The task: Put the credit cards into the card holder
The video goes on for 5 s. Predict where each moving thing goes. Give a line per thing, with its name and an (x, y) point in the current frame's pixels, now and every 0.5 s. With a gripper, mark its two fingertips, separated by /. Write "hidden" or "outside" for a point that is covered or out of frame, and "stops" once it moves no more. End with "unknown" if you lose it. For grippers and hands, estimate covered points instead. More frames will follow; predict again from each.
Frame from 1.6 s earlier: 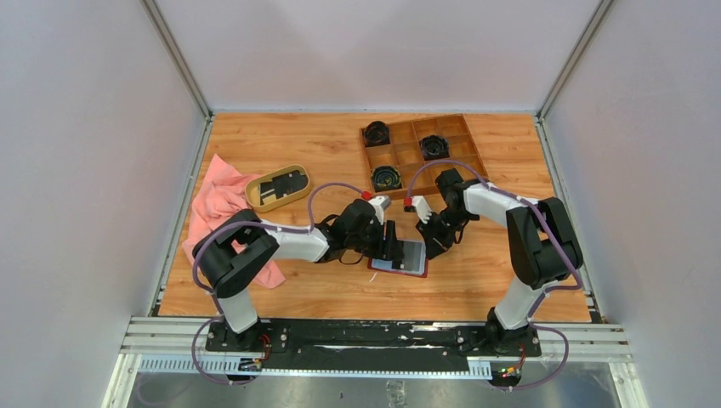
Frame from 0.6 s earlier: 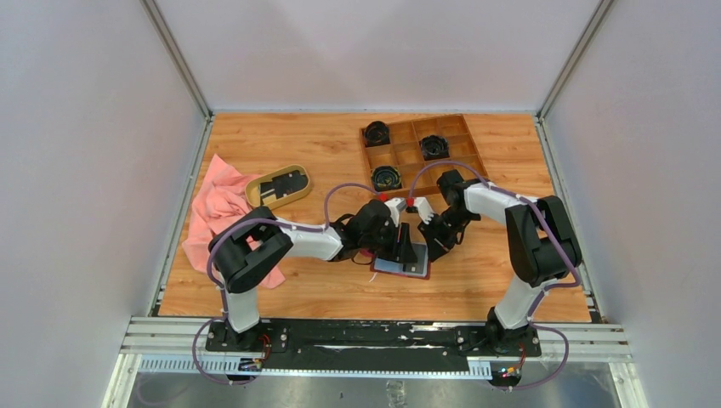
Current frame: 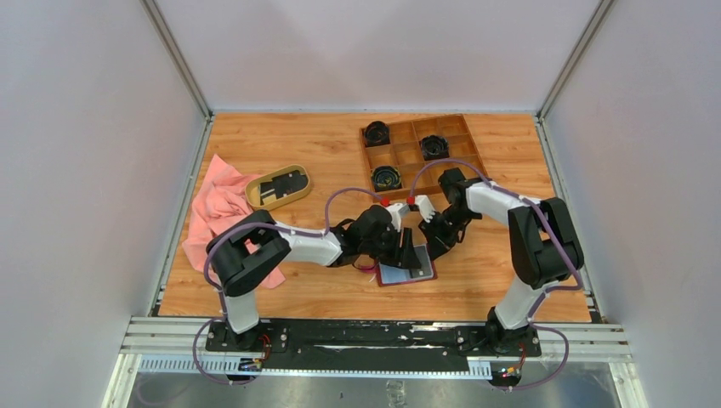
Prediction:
robot's left gripper: (409, 263)/(421, 265) (381, 235)/(395, 240) (323, 193)/(353, 200) (277, 181)/(309, 178) (263, 172)/(295, 167) (256, 173)/(287, 167) (262, 183)/(290, 178) (271, 183)/(293, 178) (268, 184)/(290, 178) (273, 183)/(294, 178) (277, 182)/(293, 177)
robot's right gripper: (431, 258)/(432, 256) (440, 241)/(442, 235) (441, 234)/(443, 228) (441, 236)/(443, 231) (438, 213)/(441, 207) (440, 206)/(443, 200) (438, 213)/(441, 207) stops

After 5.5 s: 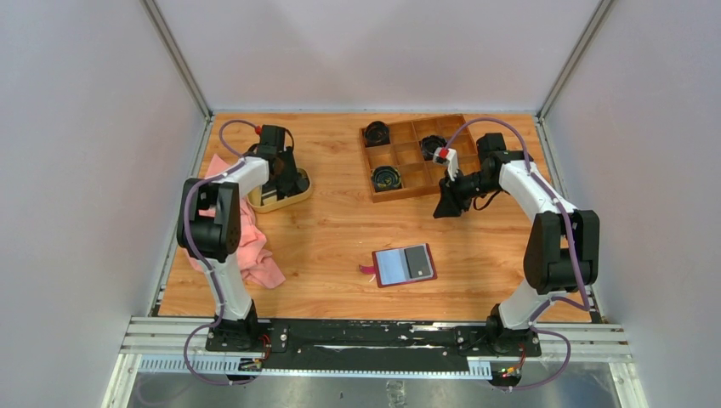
black credit card: (292, 185) (295, 186) (297, 186) (300, 187) (300, 187) (301, 186) (317, 189) (356, 201) (386, 209) (399, 210) (399, 210)
robot's left gripper: (278, 183)/(294, 179) (278, 182)/(293, 178) (278, 181)/(293, 175) (282, 166)/(296, 158) (290, 168)/(302, 161) (295, 170)/(308, 162) (287, 170)/(310, 160) (299, 194)/(319, 195) (338, 208)/(353, 224) (352, 219)/(365, 240) (375, 215)/(386, 237)
robot's right gripper: (434, 215)/(436, 210) (407, 202)/(408, 197) (348, 184)/(350, 179) (319, 179)/(323, 176) (306, 179)/(312, 177) (302, 181)/(303, 181) (314, 189)/(314, 189) (361, 200)/(361, 200) (387, 212)/(387, 212) (401, 212)/(401, 212) (400, 216)/(400, 216)

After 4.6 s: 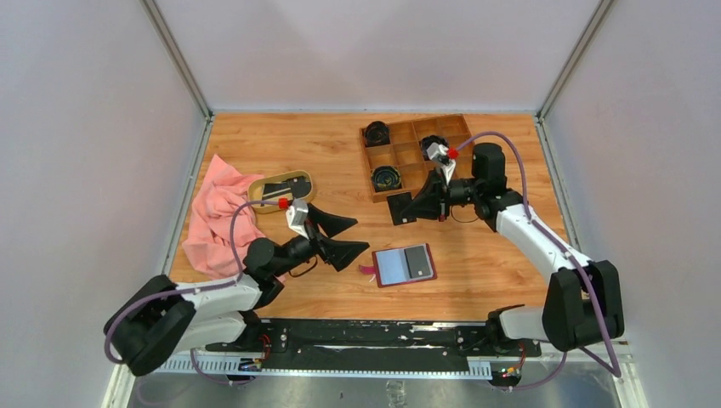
black credit card: (401, 208) (399, 211) (399, 209) (399, 221) (400, 233) (397, 237) (394, 233) (393, 232) (393, 235) (395, 241) (410, 254)
robot's left gripper: (357, 220)/(368, 242) (382, 210)/(392, 230) (393, 215)/(399, 224) (399, 222)/(399, 223) (397, 245)/(397, 245) (393, 248)/(393, 248) (390, 244)/(390, 244) (390, 243)/(390, 243) (389, 244)/(389, 244) (363, 227)/(371, 246) (335, 236)/(349, 254)
robot's right gripper: (401, 213)/(401, 213) (399, 215)/(399, 215) (399, 214)/(399, 214) (401, 220)/(397, 210) (406, 219)/(402, 206) (406, 220)/(403, 211) (404, 221)/(403, 216) (397, 223)/(397, 223) (398, 221)/(398, 220) (400, 226)/(400, 226) (416, 243)/(416, 243)

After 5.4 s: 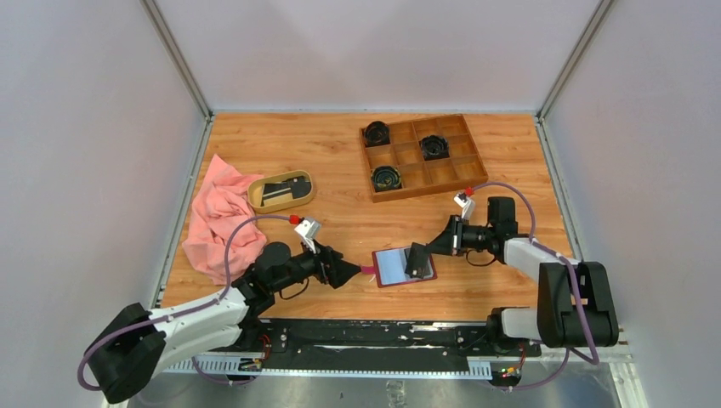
black credit card: (417, 259) (417, 256) (416, 258) (414, 260) (413, 261) (410, 262) (405, 265) (400, 268) stops
robot's left gripper: (343, 254)/(360, 266) (345, 257)/(363, 263) (353, 261)/(366, 263) (360, 264)/(371, 265) (362, 264)/(372, 265) (365, 263)/(375, 264) (366, 263)/(376, 264) (370, 263)/(377, 263) (375, 261)/(381, 261) (372, 259)/(379, 260) (364, 257)/(373, 258)
robot's right gripper: (425, 248)/(425, 248) (426, 245)/(426, 245) (424, 248)/(424, 248) (422, 247)/(422, 247) (422, 252)/(422, 252) (418, 251)/(418, 251) (411, 255)/(411, 255) (405, 256)/(405, 256) (402, 258)/(402, 258) (397, 251)/(402, 254) (406, 243)/(411, 240)

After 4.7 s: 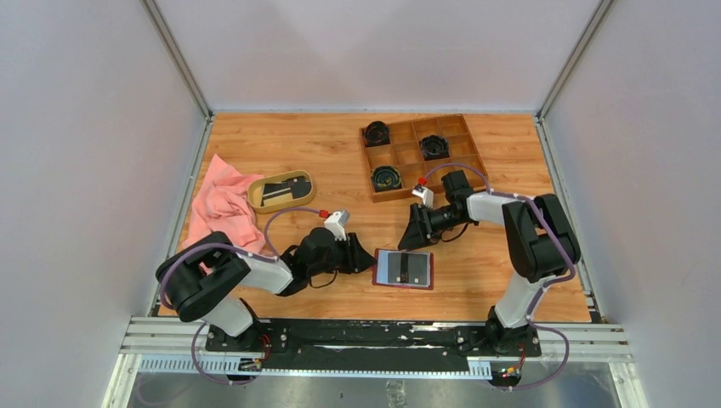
robot's left gripper: (368, 259)/(376, 259) (361, 257)/(369, 258) (362, 262)/(370, 263) (367, 266)/(375, 267) (372, 267)/(378, 268) (372, 267)/(379, 268) (369, 264)/(377, 265) (366, 264)/(375, 265) (360, 262)/(369, 263) (364, 259)/(366, 259) (359, 249)/(360, 249)
robot's right gripper: (398, 247)/(406, 249) (410, 243)/(411, 241) (409, 268)/(409, 268) (410, 268)/(409, 267) (402, 269)/(400, 267) (402, 268)/(399, 264) (405, 268)/(402, 262) (413, 257)/(410, 250) stops

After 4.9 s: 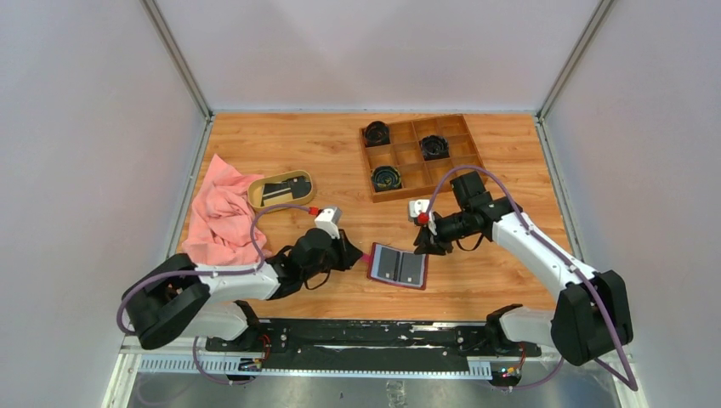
red card holder: (398, 266) (380, 259) (383, 258) (386, 261) stops
dark grey credit card: (411, 268) (392, 263) (391, 262) (391, 263) (391, 265) hidden hidden hidden hidden hidden hidden
black credit card: (388, 264) (370, 256) (372, 255) hidden hidden hidden hidden hidden hidden hidden hidden
robot's left gripper: (361, 251)/(361, 251) (349, 244)/(349, 244) (358, 240)/(359, 240) (378, 242)/(379, 242) (406, 253)/(406, 253) (415, 265)/(415, 265) (414, 261)/(422, 264) (417, 247)/(428, 255) (358, 242)/(383, 257) (358, 255)/(378, 262) (366, 261)/(382, 266)
robot's right gripper: (414, 252)/(414, 246) (407, 249)/(407, 246) (412, 254)/(412, 254) (410, 261)/(410, 260) (407, 262)/(407, 262) (406, 261)/(407, 261) (415, 246)/(417, 244) (423, 231)/(425, 228) (415, 248)/(414, 241) (396, 255)/(395, 251) (397, 257)/(397, 254)

